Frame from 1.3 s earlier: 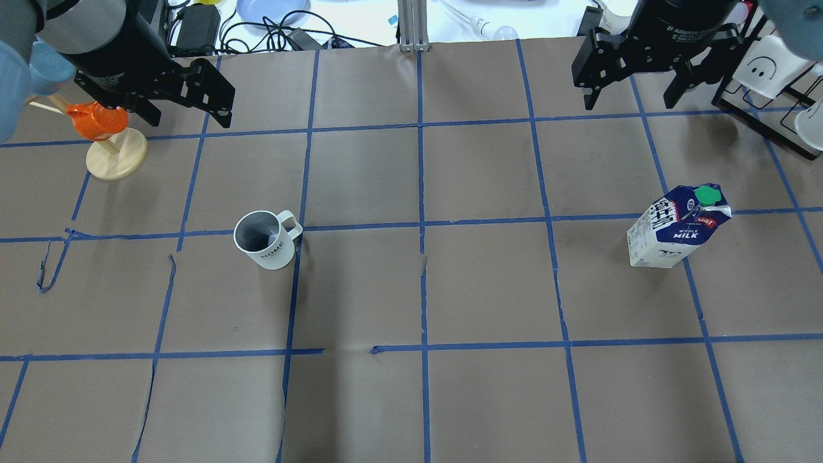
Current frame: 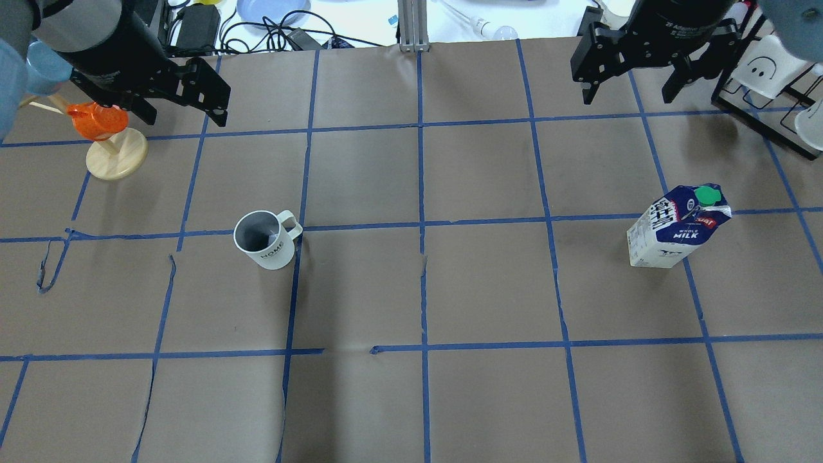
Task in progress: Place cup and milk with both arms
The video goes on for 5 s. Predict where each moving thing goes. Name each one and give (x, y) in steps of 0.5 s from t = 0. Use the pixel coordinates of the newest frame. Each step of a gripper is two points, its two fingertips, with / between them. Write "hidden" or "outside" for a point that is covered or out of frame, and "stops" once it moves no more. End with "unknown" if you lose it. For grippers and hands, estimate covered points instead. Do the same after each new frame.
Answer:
white mug: (267, 239) (267, 239) (267, 239) (267, 239) (267, 239) (267, 239) (268, 235) (286, 208) (331, 176) (393, 164) (400, 158)
robot's left gripper: (157, 120)/(222, 120) (150, 122)/(215, 122) (145, 129)/(209, 129) (153, 187)/(206, 184) (190, 224)/(238, 221) (215, 233)/(257, 230) (236, 234)/(249, 234) (248, 220)/(250, 220) (309, 177)/(311, 177) (369, 170)/(370, 169) (383, 157)/(384, 156)
robot's right gripper: (589, 98)/(662, 97) (587, 98)/(660, 98) (587, 98)/(660, 98) (587, 98)/(660, 98) (587, 99)/(660, 99) (586, 104)/(658, 103) (580, 126)/(649, 124) (593, 130)/(660, 127) (655, 142)/(721, 136) (678, 190)/(739, 184) (672, 208)/(727, 203)

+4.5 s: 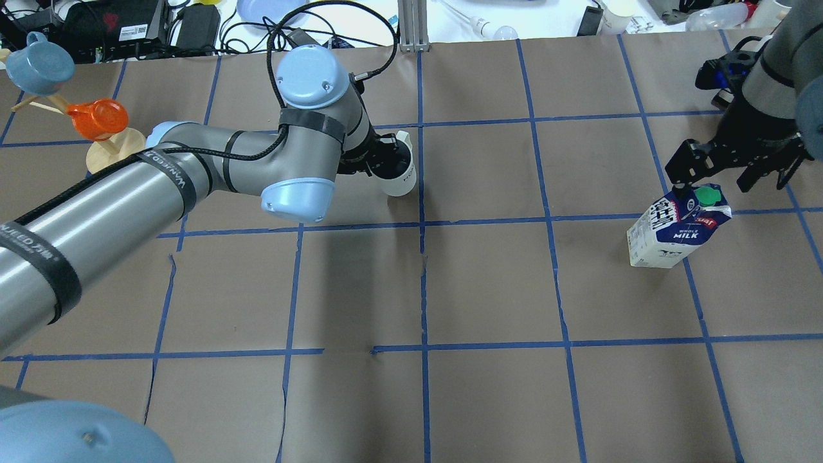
blue and white milk carton: (676, 226) (676, 226) (666, 216) (631, 183) (598, 154) (489, 136) (463, 139) stops
robot's left gripper: (369, 170)/(371, 169) (383, 157)/(385, 156) (374, 150)/(396, 140) (300, 115)/(344, 99) (194, 111)/(247, 105) (133, 113)/(193, 111) (148, 130)/(210, 125) (169, 139)/(231, 135) (174, 138)/(234, 133) stops
robot's right gripper: (679, 191)/(740, 185) (672, 208)/(727, 204) (680, 209)/(710, 207) (669, 177)/(690, 176) (574, 124)/(594, 123) (477, 117)/(496, 118) (455, 125)/(473, 127) (452, 124)/(473, 127) (452, 93)/(495, 97) (514, 68)/(580, 75) (548, 78)/(617, 78)

